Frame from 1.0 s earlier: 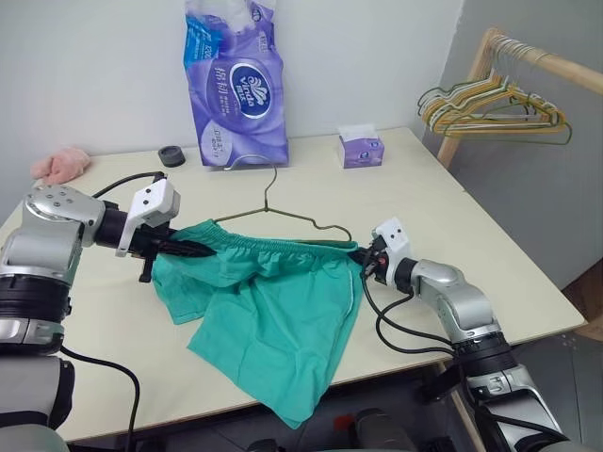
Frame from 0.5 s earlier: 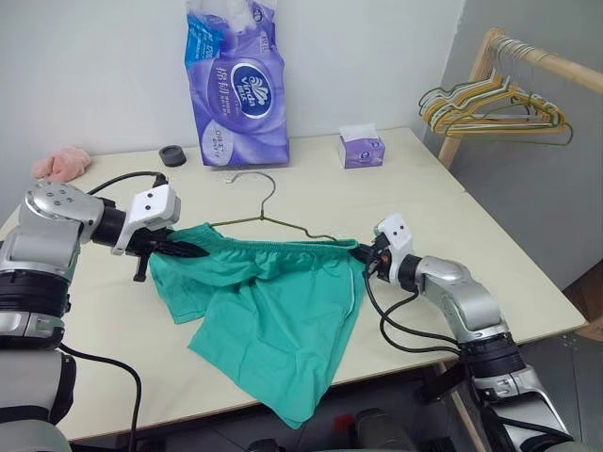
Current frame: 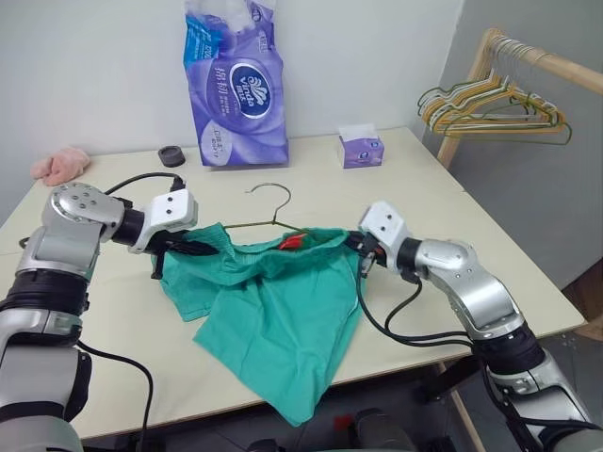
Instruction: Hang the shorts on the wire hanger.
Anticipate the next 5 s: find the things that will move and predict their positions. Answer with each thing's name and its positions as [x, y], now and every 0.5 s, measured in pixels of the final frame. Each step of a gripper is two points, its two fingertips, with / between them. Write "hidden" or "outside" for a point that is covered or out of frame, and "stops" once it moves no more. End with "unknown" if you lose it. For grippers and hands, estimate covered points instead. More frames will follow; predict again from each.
teal green shorts: [271, 306] [284, 301] [288, 304] [288, 301] [287, 298] [326, 295] [413, 285] [501, 270] [571, 250] [570, 255] [560, 255]
olive green wire hanger: [268, 229] [281, 237] [290, 245] [300, 242] [310, 239] [370, 235] [495, 232] [587, 227] hidden hidden hidden
left gripper: [220, 252]/[217, 250] [235, 255]/[232, 252] [243, 262]/[240, 259] [230, 244]/[222, 234] [216, 226]/[204, 209] [231, 219]/[217, 198] [312, 236]/[302, 211] [384, 246]/[378, 215] [457, 222]/[450, 181] [498, 212]/[494, 165] [504, 213]/[500, 165]
right gripper: [332, 238]/[335, 233] [338, 255]/[342, 237] [344, 278]/[351, 248] [347, 276]/[352, 256] [349, 275]/[353, 265] [392, 278]/[395, 272] [483, 282]/[486, 276] [553, 281]/[556, 275] outside outside outside

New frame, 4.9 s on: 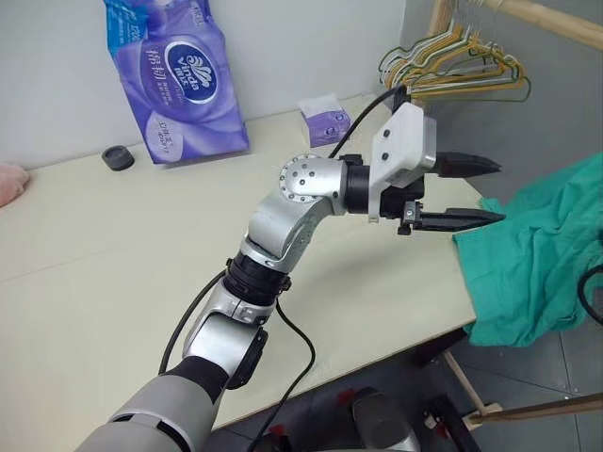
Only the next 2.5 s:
teal green shorts: [561, 253] [556, 262] [552, 270] [556, 275] [582, 326] [595, 357]
left gripper: [506, 217]/[502, 168] [498, 201]/[492, 154] [491, 185]/[481, 141] [367, 160]/[348, 135] [211, 186]/[179, 185] [165, 245]/[135, 245]
right gripper: outside outside outside outside [403, 151]/[454, 122] [361, 217]/[396, 202]

